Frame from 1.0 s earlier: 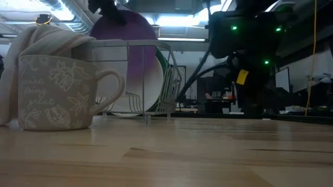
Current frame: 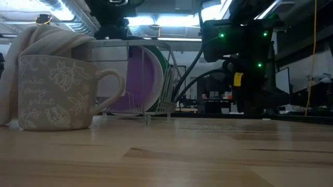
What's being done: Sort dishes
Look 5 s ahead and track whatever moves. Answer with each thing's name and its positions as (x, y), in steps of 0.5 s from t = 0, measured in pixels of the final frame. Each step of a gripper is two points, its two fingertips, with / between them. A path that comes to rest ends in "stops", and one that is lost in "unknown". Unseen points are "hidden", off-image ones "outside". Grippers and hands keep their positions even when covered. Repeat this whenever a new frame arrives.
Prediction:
robot's left gripper: (132, 54)/(131, 55) (133, 56)/(133, 58) (129, 24)/(129, 24) (90, 2)/outside (84, 18)/(81, 12) (87, 41)/(84, 38) (87, 54)/(86, 52) stops
robot's right gripper: (246, 116)/(241, 110) (247, 116)/(241, 111) (240, 79)/(236, 76) (245, 8)/(245, 12) (262, 21)/(260, 28) (262, 45)/(259, 52) stops

